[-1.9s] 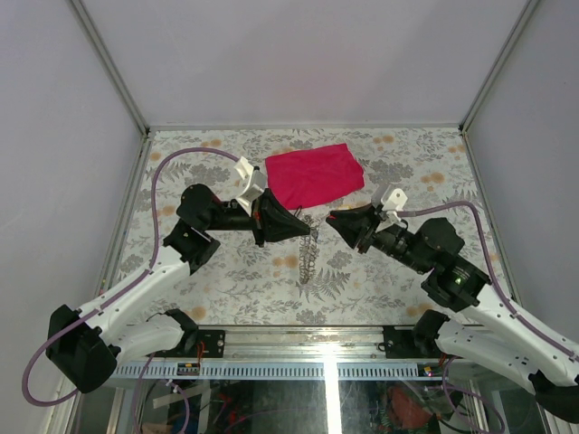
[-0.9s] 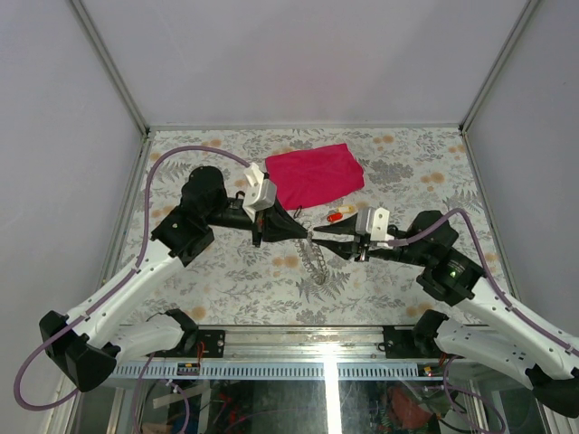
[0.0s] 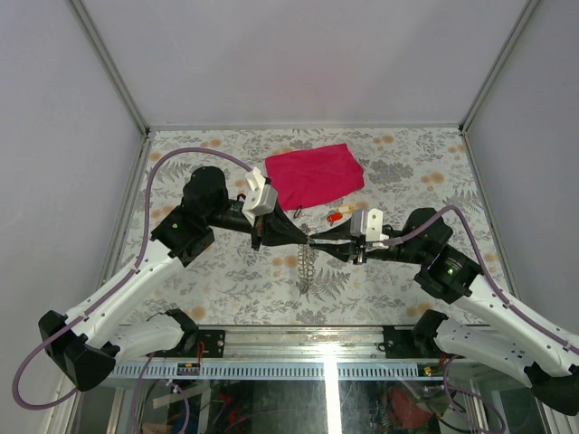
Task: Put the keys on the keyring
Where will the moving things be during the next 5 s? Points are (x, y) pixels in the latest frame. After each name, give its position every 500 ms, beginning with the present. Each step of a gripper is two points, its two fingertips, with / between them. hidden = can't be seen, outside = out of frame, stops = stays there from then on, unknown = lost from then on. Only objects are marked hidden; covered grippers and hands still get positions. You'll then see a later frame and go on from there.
large metal keyring with small rings: (307, 259) (307, 259) (302, 244) (294, 238) (285, 233) stops
key with black tag: (298, 213) (298, 213) (298, 213) (298, 213) (298, 213) (298, 213) hidden hidden hidden (327, 266) (319, 260)
robot's left gripper: (308, 241)/(308, 241) (308, 242)/(308, 242) (306, 228)/(306, 228) (299, 222)/(299, 222) (286, 215)/(286, 215) (277, 214)/(277, 214) (275, 213)/(275, 213) (275, 213)/(275, 213) (276, 214)/(276, 214) (281, 215)/(281, 215) (283, 216)/(283, 216)
robot's right gripper: (309, 243)/(310, 236) (309, 245)/(310, 236) (342, 221)/(349, 211) (339, 210)/(348, 206) (313, 214)/(328, 211) (287, 207)/(305, 203) (292, 216)/(305, 212) (299, 214)/(300, 214) (314, 228)/(314, 228) (326, 254)/(326, 254) (325, 265)/(325, 265)

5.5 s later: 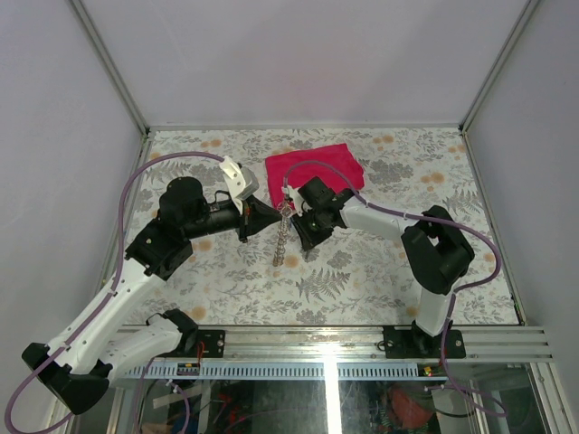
key with black tag: (307, 251) (305, 247) (306, 248) (307, 251) (307, 251) (307, 252) (308, 252) (311, 236) (326, 260) (337, 259) (339, 258)
robot's right gripper: (305, 249)/(312, 244) (312, 250)/(321, 243) (312, 256)/(316, 246) (308, 247)/(310, 238) (307, 248)/(308, 240) (307, 249)/(308, 243) (309, 245)/(309, 245) (309, 232)/(309, 232) (315, 231)/(315, 231) (325, 226)/(329, 222) (341, 244)/(352, 241)

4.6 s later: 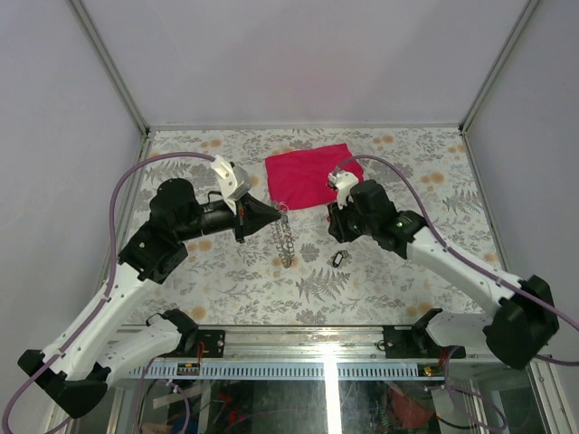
robot's right gripper: (330, 231)/(337, 227) (342, 246)/(353, 243) (343, 235)/(350, 226) (349, 261)/(351, 251) (344, 255)/(345, 248) (343, 256)/(344, 250) (341, 252)/(341, 252) (335, 235)/(335, 234) (337, 245)/(345, 238) (326, 250)/(336, 244) (333, 252)/(338, 249)

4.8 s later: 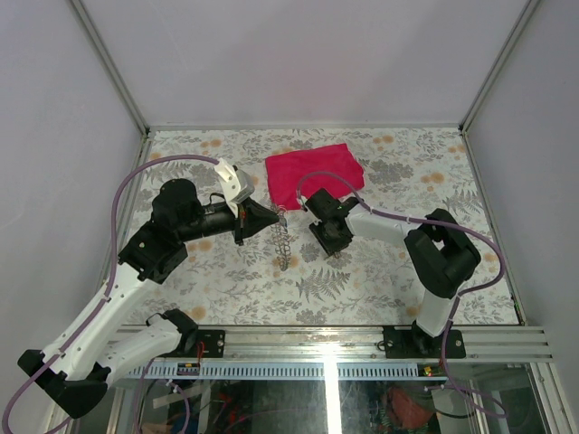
large metal keyring with small rings: (281, 238) (281, 238) (282, 237) (284, 236) (285, 237) (289, 238) (291, 232) (291, 225) stops
key with black tag: (339, 249) (340, 250) hidden (320, 231) hidden (312, 220) (305, 220) (303, 216) (300, 210) stops
key with blue tag: (283, 222) (283, 222) (282, 220) (284, 219) (285, 219) (289, 220) (292, 216) (292, 209) (293, 207) (292, 207) hidden
robot's left gripper: (281, 218)/(281, 218) (281, 218)/(281, 218) (280, 218)/(280, 218) (281, 216)/(281, 216) (284, 216)/(284, 216) (288, 219)/(288, 219) (291, 213)/(291, 213) (291, 202)/(291, 202) stops
robot's right gripper: (331, 253)/(338, 248) (335, 251)/(337, 250) (334, 247)/(334, 247) (322, 227)/(322, 227) (330, 230)/(330, 230) (320, 213)/(320, 213) (305, 213)/(305, 213) (305, 205)/(305, 205) (298, 202)/(298, 202) (295, 197)/(295, 197) (295, 192)/(295, 192)

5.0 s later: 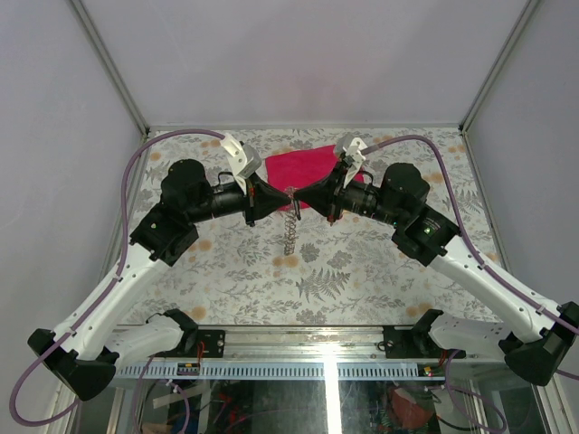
large metal keyring with small rings: (290, 222) (290, 222) (290, 222) (289, 224) (289, 224) (288, 224) (288, 222) (287, 223) (286, 229) (289, 243) (290, 254)
key with black tag: (297, 208) (298, 207) (297, 209) (295, 207) (293, 207) (294, 208) (292, 209) (290, 210) (289, 216) (294, 231) (297, 243)
robot's left gripper: (292, 200)/(292, 200) (292, 199)/(292, 199) (290, 199)/(290, 199) (290, 199)/(290, 199) (290, 200)/(290, 200) (289, 200)/(289, 200) (289, 199)/(289, 199) (288, 200)/(288, 200) (287, 204)/(287, 204) (294, 220)/(294, 220) (294, 231)/(294, 231)
robot's right gripper: (295, 192)/(295, 192) (296, 192)/(296, 192) (298, 193)/(298, 193) (298, 195)/(298, 195) (297, 196)/(297, 196) (293, 196)/(293, 196) (292, 200)/(292, 200) (292, 203)/(293, 202) (301, 210)/(306, 203) (308, 225)/(311, 210) (300, 232)/(300, 220)

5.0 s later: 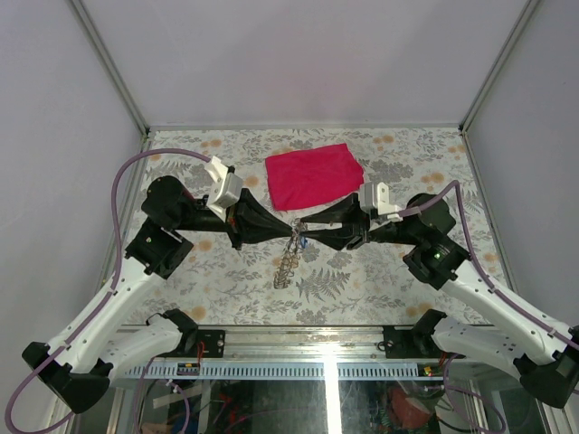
large metal keyring with small rings: (289, 254) (290, 252) (290, 253) (285, 252) (299, 253) (304, 254) (309, 257) (310, 260) (305, 262) (304, 260) (308, 258)
key with black tag: (297, 243) (298, 243) (297, 243) (295, 244) (307, 247) (317, 250) (319, 253) (315, 256) (314, 257) (313, 252) (316, 241)
key with blue tag: (303, 241) (300, 243) hidden (299, 244) (313, 249) (322, 251) (327, 257) (323, 259) (319, 258) (315, 255) (314, 248)
robot's left gripper: (294, 231)/(294, 231) (294, 231)/(294, 231) (294, 230)/(294, 230) (294, 227)/(294, 228) (293, 219)/(293, 227) (300, 220)/(300, 233) (302, 226)/(301, 239) (309, 239)/(308, 247) (313, 246)/(313, 248) (312, 246)/(312, 246) (309, 231)/(309, 231)
robot's right gripper: (301, 231)/(301, 219) (298, 235)/(298, 223) (294, 233)/(294, 228) (294, 233)/(294, 233) (310, 238)/(310, 238) (317, 235)/(317, 235) (319, 242)/(319, 242) (316, 246)/(316, 246) (313, 247)/(313, 247) (313, 247)/(314, 242) (322, 230)/(329, 218)

